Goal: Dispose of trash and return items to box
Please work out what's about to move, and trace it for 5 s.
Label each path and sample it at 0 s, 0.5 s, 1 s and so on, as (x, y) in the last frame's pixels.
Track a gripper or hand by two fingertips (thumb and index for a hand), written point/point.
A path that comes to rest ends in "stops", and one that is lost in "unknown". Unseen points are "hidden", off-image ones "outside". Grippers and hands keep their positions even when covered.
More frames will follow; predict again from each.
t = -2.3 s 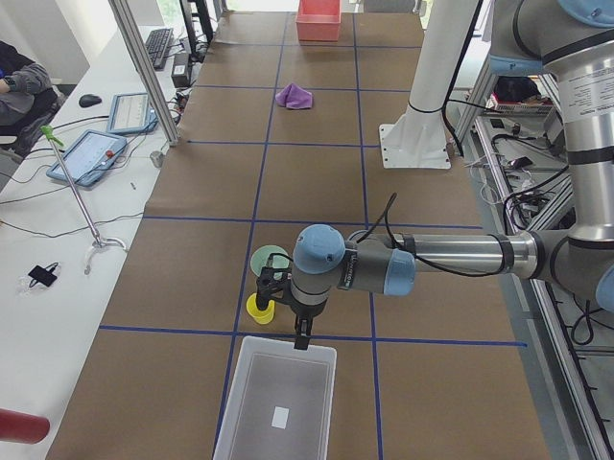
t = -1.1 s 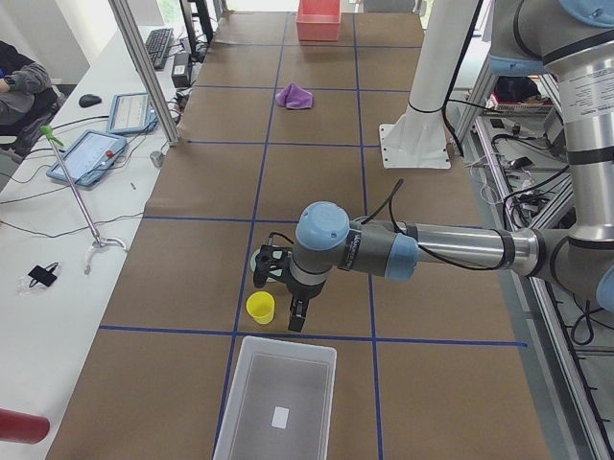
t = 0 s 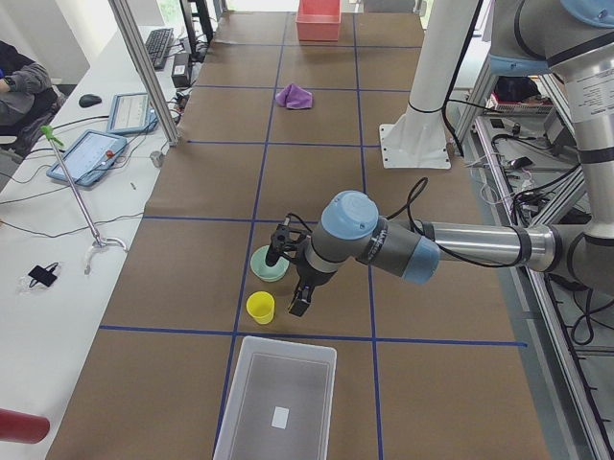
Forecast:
yellow cup: (260, 308) (260, 308) (260, 308) (260, 308) (260, 308) (260, 307) (263, 305) (266, 303) (270, 302) (271, 352) (271, 419)
left gripper: (295, 314)/(298, 297) (285, 311)/(290, 294) (276, 319)/(280, 301) (267, 317)/(270, 299) (257, 309)/(261, 293) (251, 303)/(254, 289) (259, 303)/(261, 295) (265, 301)/(266, 296) (269, 296)/(270, 291) (268, 350)/(270, 345) (265, 422)/(267, 418)
right gripper: outside (304, 2)/(305, 0) (305, 12)/(306, 9) stops
human hand on the right: (2, 81)/(0, 88) (2, 81)/(0, 88) (2, 81)/(0, 88) (6, 73)/(7, 79) (12, 62)/(16, 67) (17, 53)/(24, 57) (15, 51)/(23, 56) (16, 51)/(23, 55) (18, 50)/(26, 55) (24, 60)/(32, 66) (31, 74)/(39, 81)

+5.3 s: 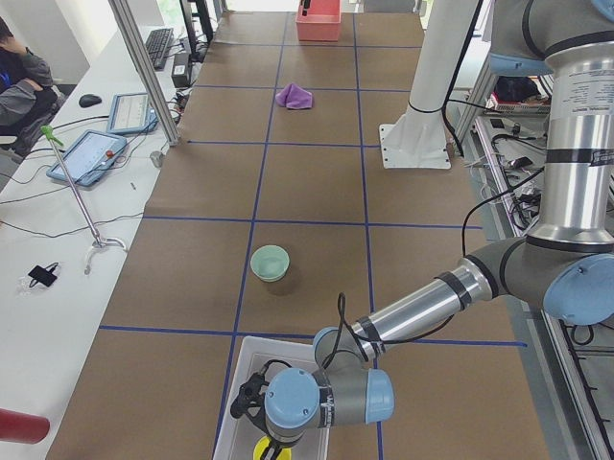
yellow cup: (272, 453) (280, 458) (281, 455) (282, 450) (284, 447) stops
left gripper: (264, 458)/(266, 455) outside outside (270, 458)/(274, 448) (256, 424)/(261, 409) (239, 371)/(244, 350) (246, 345)/(250, 326) (253, 318)/(256, 301) (259, 293)/(262, 277) (257, 293)/(259, 282) (255, 292)/(256, 287)
human hand on the left: (8, 42)/(2, 37) (12, 30)/(6, 21) (15, 25)/(9, 16) (17, 22)/(11, 13) (21, 21)/(14, 12) (24, 22)/(18, 14) (25, 24)/(19, 16) (27, 26)/(21, 18) (28, 28)/(22, 20) (24, 26)/(18, 20) (21, 25)/(14, 19)
human hand on the right: (35, 81)/(42, 88) (41, 81)/(48, 89) (44, 82)/(50, 89) stops

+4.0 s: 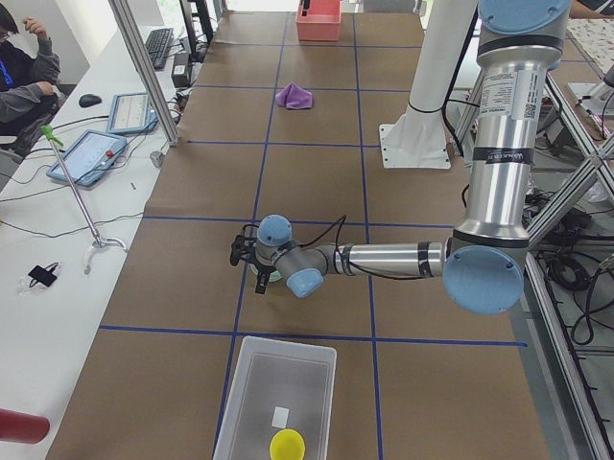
pale green bowl: (270, 264) hidden hidden hidden hidden hidden hidden hidden (272, 391) stops
left gripper: (259, 293)/(262, 277) (257, 293)/(259, 282) (255, 292)/(256, 287) (241, 333)/(243, 329) (240, 387)/(243, 382) (251, 440)/(254, 433) (250, 438)/(253, 428) (247, 430)/(251, 415) (243, 422)/(248, 402) (229, 385)/(234, 365) (237, 360)/(242, 340)
right gripper: (304, 15)/(305, 11) (304, 15)/(305, 11) (304, 15)/(305, 11) (304, 15)/(305, 11) (304, 15)/(305, 11) (304, 15)/(305, 11) (304, 15)/(305, 11) (304, 15)/(305, 11) (304, 15)/(305, 11) (304, 15)/(305, 11) (300, 28)/(301, 24)

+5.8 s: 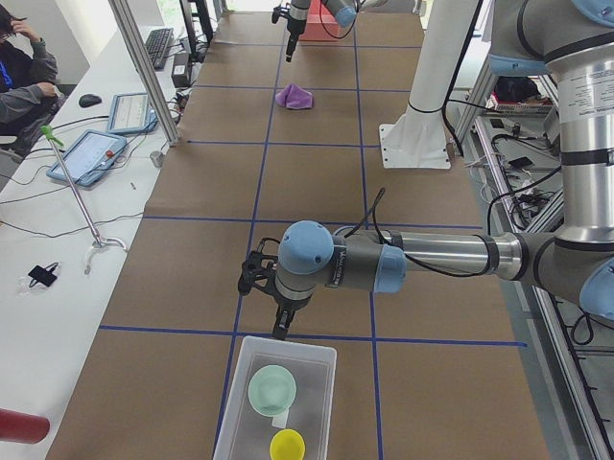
purple cloth: (295, 98) (295, 98) (295, 95) (296, 91) (297, 87) (297, 56) hidden hidden hidden hidden (323, 17)
left gripper: (278, 338)/(282, 320) (276, 332)/(280, 314) (276, 330)/(280, 311) (277, 330)/(280, 311) (277, 330)/(281, 312) (286, 337)/(290, 318) (293, 343)/(297, 325) (300, 350)/(303, 331) (299, 347)/(302, 329) (297, 344)/(300, 325) (297, 342)/(300, 324)
right gripper: (288, 61)/(289, 56) (288, 79)/(289, 73) (289, 83)/(290, 78) (291, 79)/(292, 75) (294, 73)/(294, 70) (292, 42)/(293, 39) (295, 23)/(296, 20) (300, 6)/(301, 3) outside outside outside

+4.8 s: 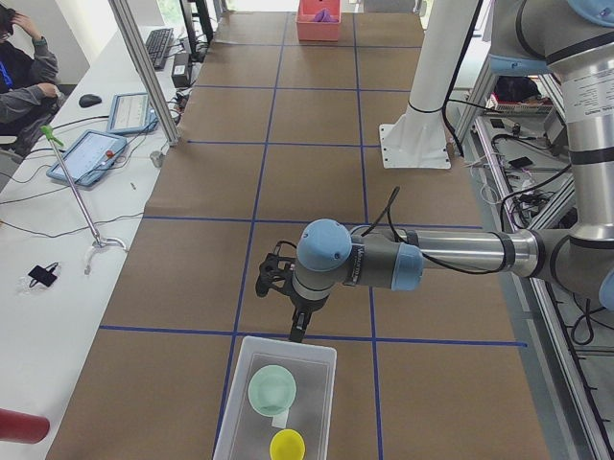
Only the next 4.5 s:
left gripper: (296, 341)/(299, 323) (299, 344)/(303, 325) (302, 347)/(306, 328) (306, 350)/(310, 331) stops
human hand on the left: (17, 23)/(11, 15) (12, 29)/(6, 22) (6, 36)/(1, 30) (7, 32)/(1, 25) (11, 28)/(5, 20) (14, 27)/(9, 18) (16, 25)/(11, 16) stops

